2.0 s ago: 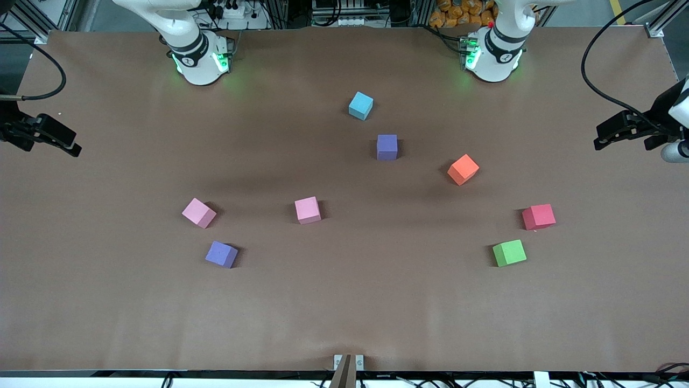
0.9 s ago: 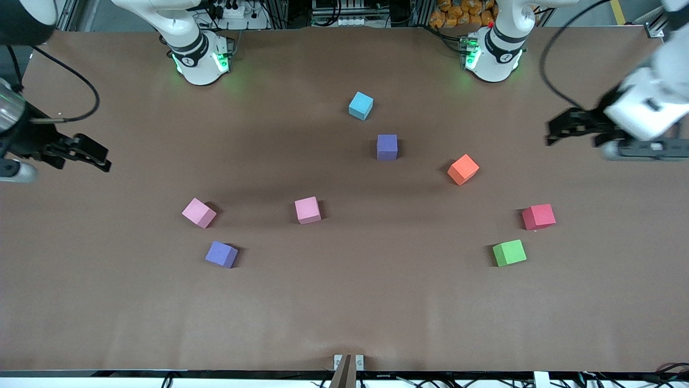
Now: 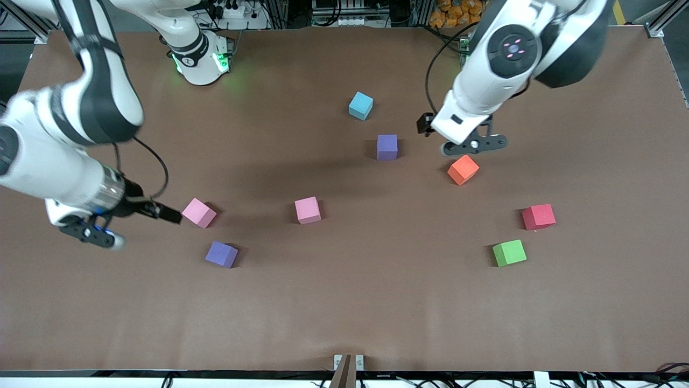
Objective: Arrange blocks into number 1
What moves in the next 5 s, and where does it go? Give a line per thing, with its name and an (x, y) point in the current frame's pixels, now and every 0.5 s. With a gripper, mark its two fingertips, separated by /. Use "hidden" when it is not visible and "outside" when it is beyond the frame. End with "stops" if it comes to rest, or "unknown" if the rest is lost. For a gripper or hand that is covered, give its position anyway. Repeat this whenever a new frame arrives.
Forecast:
purple block: (222, 254) (222, 254) (222, 254) (222, 254) (222, 254) (223, 254) (224, 255) (223, 256) (219, 248) (220, 233) (222, 220)
robot's left gripper: (427, 134)/(462, 129) (388, 133)/(419, 128) (361, 124)/(385, 112) (357, 121)/(378, 106) (355, 122)/(373, 104) (358, 118)/(375, 99) (356, 116)/(371, 96) (354, 113)/(367, 96) (343, 110)/(356, 100) (340, 111)/(356, 107) (342, 113)/(358, 114)
robot's right gripper: (149, 210)/(180, 220) (194, 227)/(221, 240) (196, 233)/(222, 246) (196, 241)/(221, 255) (201, 249)/(226, 262) (207, 252)/(231, 265) (215, 251)/(233, 260) (215, 252)/(230, 260) (209, 245)/(226, 252) (214, 231)/(231, 239) (214, 216)/(233, 223)

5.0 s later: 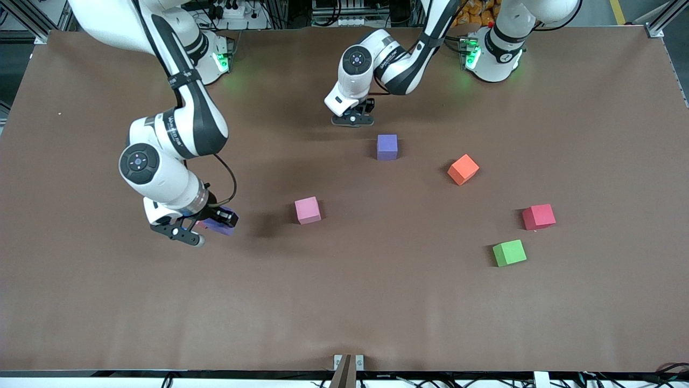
purple block: (221, 221) (243, 212) (257, 207) (300, 183) (331, 161) (339, 145) (344, 137) (347, 131) (351, 127) stops
purple block: (386, 147) (386, 147) (386, 147) hidden hidden hidden hidden (418, 165) (429, 168) (428, 167) (415, 161)
robot's left gripper: (342, 113)/(358, 113) (343, 114)/(359, 115) (336, 117)/(362, 114) (365, 138)/(393, 133) (376, 147)/(404, 143) (375, 149)/(401, 145) (381, 150)/(397, 147) (408, 163)/(426, 160) (425, 167)/(443, 164) (422, 164)/(439, 161) (412, 158)/(430, 156)
robot's right gripper: (214, 217)/(232, 224) (238, 208)/(256, 212) (251, 202)/(270, 206) (293, 180)/(312, 182) (324, 157)/(342, 159) (330, 142)/(347, 143) (335, 134)/(351, 135) (339, 129)/(356, 130) (342, 127)/(358, 128) (341, 122)/(364, 123) (338, 129)/(364, 130)

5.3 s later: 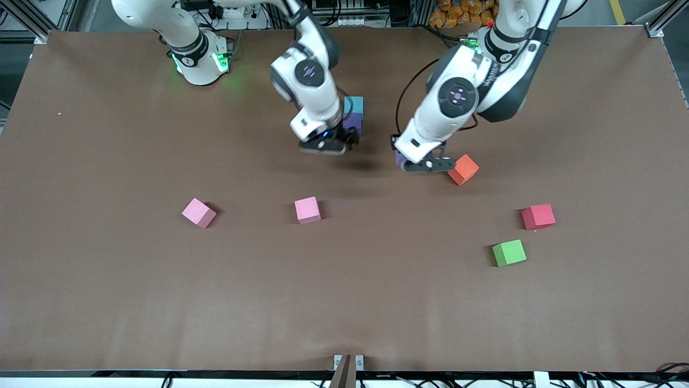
purple block: (406, 156) (382, 147) (364, 144) (354, 143) (352, 142) (352, 141) (353, 139) (353, 139) hidden hidden hidden
pink block: (308, 210) (308, 210) (308, 210) (308, 210) (308, 210) (308, 210) (309, 210) (310, 211) (323, 195) (338, 175) (352, 157)
robot's left gripper: (399, 150)/(417, 149) (364, 140)/(381, 140) (353, 139)/(369, 140) (346, 140)/(362, 140) (343, 138)/(359, 139) (344, 137)/(360, 138) (341, 137)/(366, 137) (363, 150)/(393, 146) (428, 172)/(457, 162) (450, 177)/(475, 165) (458, 178)/(481, 164)
robot's right gripper: (321, 147)/(348, 149) (274, 191)/(302, 192) (279, 203)/(308, 203) (281, 215)/(309, 216) (287, 216)/(314, 217) (293, 213)/(321, 212) (297, 210)/(324, 209) (298, 210)/(319, 210) (306, 207)/(324, 207) (334, 172)/(353, 172) (344, 155)/(362, 154)

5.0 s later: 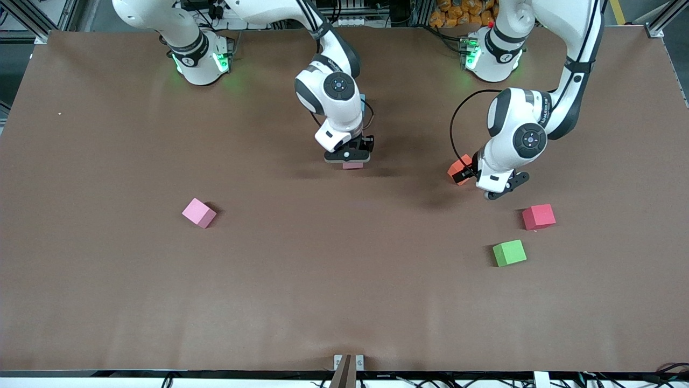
orange block: (463, 169) (463, 169) (448, 172) (424, 175) (404, 174) (387, 170) (369, 167) (363, 167) (359, 167) stops
robot's left gripper: (458, 178)/(482, 164) (457, 179)/(479, 164) (458, 176)/(475, 165) (431, 178)/(447, 171) (379, 173)/(397, 171) (357, 169)/(375, 169) (353, 167)/(371, 167) (351, 169)/(369, 169) (349, 169)/(366, 170) (346, 167)/(364, 167) (346, 173)/(374, 173)
robot's right gripper: (343, 155)/(361, 155) (347, 150)/(363, 149) (342, 150)/(369, 149) (313, 163)/(343, 165) (249, 198)/(282, 202) (173, 190)/(211, 197) (131, 183)/(171, 188) (103, 166)/(146, 168) (83, 162)/(127, 165) (48, 164)/(95, 165) (27, 161)/(77, 160)

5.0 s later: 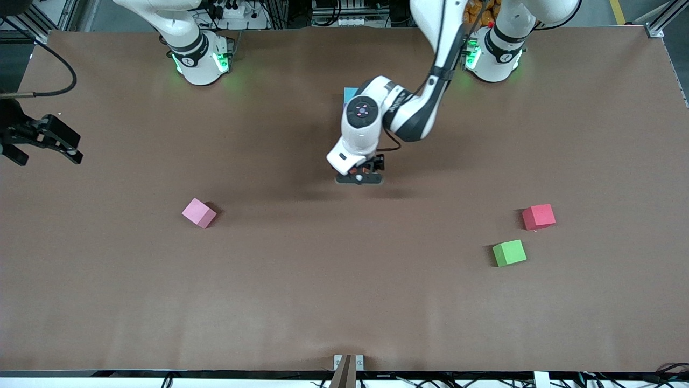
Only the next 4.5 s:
robot's left gripper: (344, 171)/(372, 172) (402, 183)/(436, 177) (501, 187)/(538, 176) (580, 177)/(617, 167) (607, 141)/(654, 134) (611, 124)/(660, 119) (611, 127)/(659, 121) (597, 131)/(644, 126) (585, 139)/(631, 135) (587, 140)/(633, 137)
robot's right gripper: (29, 162)/(79, 160) (10, 152)/(63, 152) (11, 150)/(63, 150) (6, 145)/(57, 147) (5, 146)/(56, 149) (3, 148)/(53, 151) outside/(48, 154) (2, 154)/(51, 157) outside/(50, 156) (12, 153)/(62, 155)

